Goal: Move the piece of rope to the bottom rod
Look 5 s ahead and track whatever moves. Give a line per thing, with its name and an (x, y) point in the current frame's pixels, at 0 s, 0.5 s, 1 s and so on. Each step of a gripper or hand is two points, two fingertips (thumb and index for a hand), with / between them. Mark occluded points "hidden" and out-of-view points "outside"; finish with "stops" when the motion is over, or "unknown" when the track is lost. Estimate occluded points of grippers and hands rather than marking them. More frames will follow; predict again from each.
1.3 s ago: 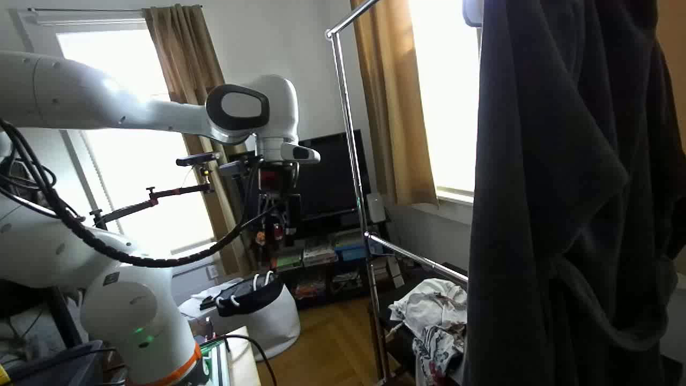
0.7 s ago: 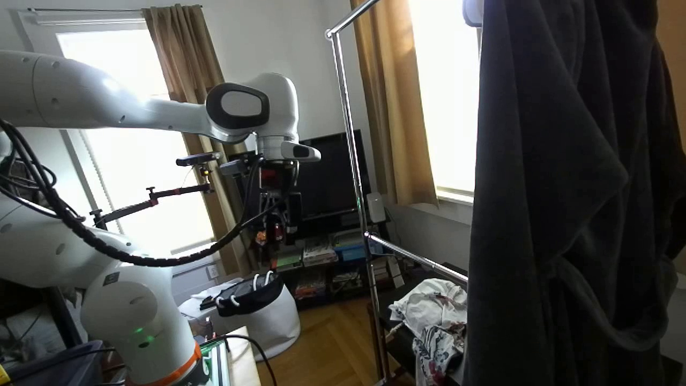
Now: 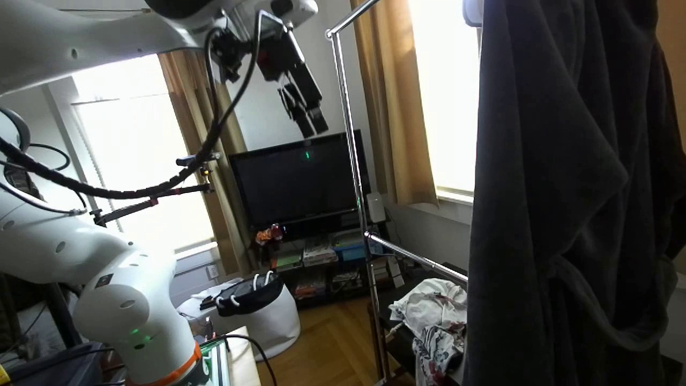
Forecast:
human hand: outside outside outside outside outside outside outside outside outside (5, 234)/(8, 243) (14, 249)/(19, 258)
gripper: (324, 133)/(311, 138) (340, 68)/(328, 81) outside outside outside outside outside outside outside outside outside

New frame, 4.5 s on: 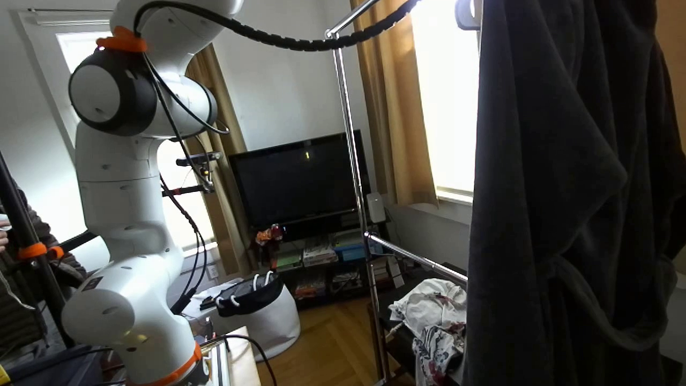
white twisted rope: hidden hidden hidden (411, 61) (429, 150) (405, 219) (420, 216) (431, 234) (437, 243) (454, 213) (451, 250)
human hand: (4, 233)/(7, 242) (13, 248)/(18, 257) (23, 263)/(28, 272) (32, 280)/(39, 290) (45, 307)/(51, 318) outside (15, 264)/(26, 277) (24, 279)/(36, 287) (18, 249)/(26, 261) (16, 267)/(26, 279) (21, 274)/(23, 285)
gripper: outside outside outside outside (443, 114)/(438, 115) (432, 164)/(427, 164) (426, 176)/(422, 177) (438, 201)/(435, 201) (447, 209)/(444, 208) (458, 174)/(455, 174) (455, 198)/(446, 198)

